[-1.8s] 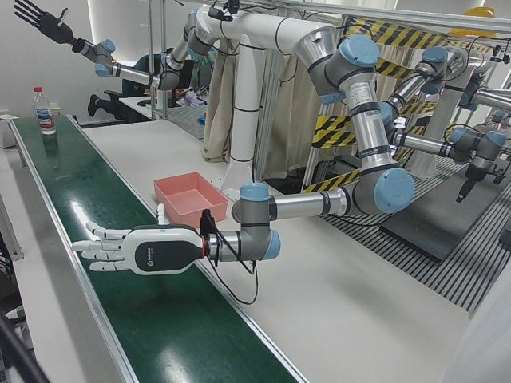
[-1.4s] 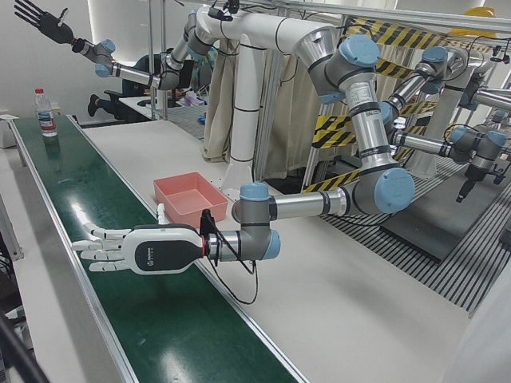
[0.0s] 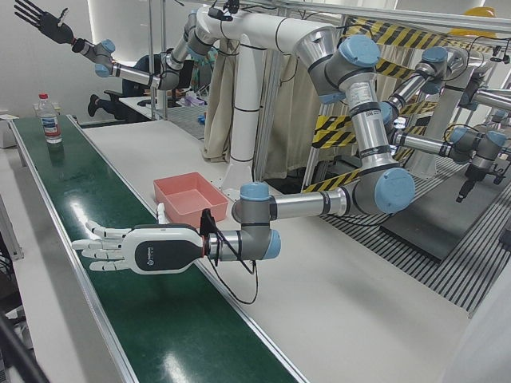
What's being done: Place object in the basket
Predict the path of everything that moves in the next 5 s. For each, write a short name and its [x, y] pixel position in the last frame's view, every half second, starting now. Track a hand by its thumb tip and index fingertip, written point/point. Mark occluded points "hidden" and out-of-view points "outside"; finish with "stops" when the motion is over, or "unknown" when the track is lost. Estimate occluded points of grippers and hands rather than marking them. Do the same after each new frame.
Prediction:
clear water bottle with red cap: [50, 120] [51, 122] [53, 125] [54, 127] [56, 129] [58, 131] [60, 134] [62, 137] [64, 139] [66, 142] [68, 145]

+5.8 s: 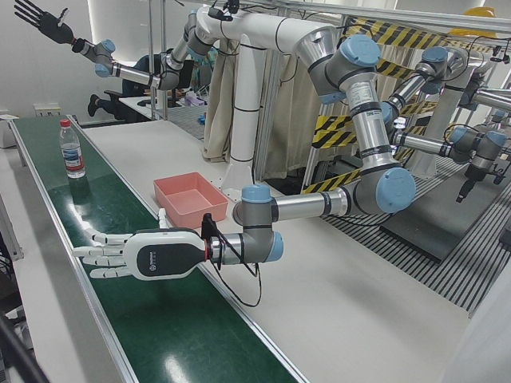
clear water bottle with red cap: [72, 150] [74, 154] [77, 158] [79, 161] [81, 165] [84, 169] [87, 173] [90, 177] [93, 181] [96, 185] [100, 190]
right robot hand (white): [162, 210]/[87, 231] [162, 208]/[86, 228] [162, 208]/[86, 228] [161, 207]/[85, 227] [161, 207]/[85, 227] [161, 207]/[85, 226] [158, 205]/[82, 223] [154, 204]/[79, 220] [151, 201]/[76, 216] [149, 198]/[72, 212] [144, 192]/[69, 206]

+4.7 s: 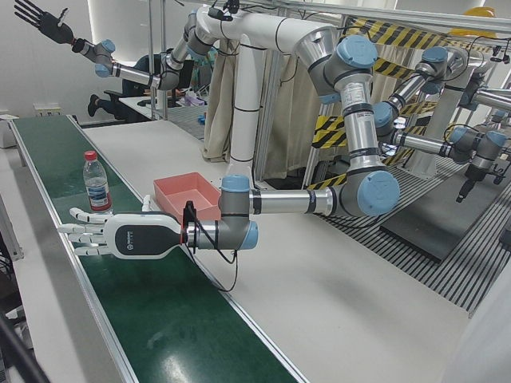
clear water bottle with red cap: [97, 187] [101, 192] [105, 197] [108, 201] [111, 204] [119, 208] [142, 188] [168, 161] [186, 145] [192, 146] [191, 161]
right robot hand (white): [148, 196]/[71, 211] [143, 190]/[68, 203] [137, 183]/[66, 194] [134, 180]/[66, 190] [132, 180]/[71, 187] [128, 186]/[95, 185] [146, 166]/[122, 163] [168, 140]/[149, 138] [186, 125]/[168, 122] [193, 130]/[173, 126] [197, 125]/[169, 126]

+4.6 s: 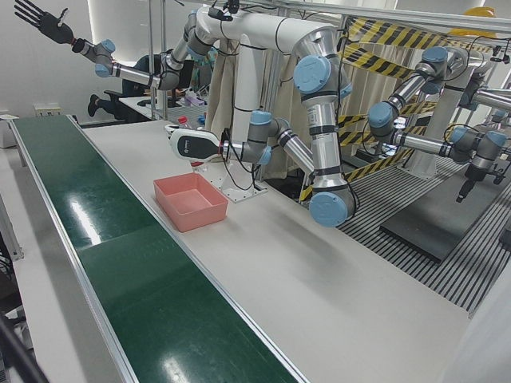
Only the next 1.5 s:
clear water bottle with red cap: [192, 146] [191, 163] [190, 179] [188, 195]
right robot hand (white): [194, 130]/[173, 126] [197, 124]/[169, 126] [200, 118]/[164, 126] [204, 113]/[160, 125]

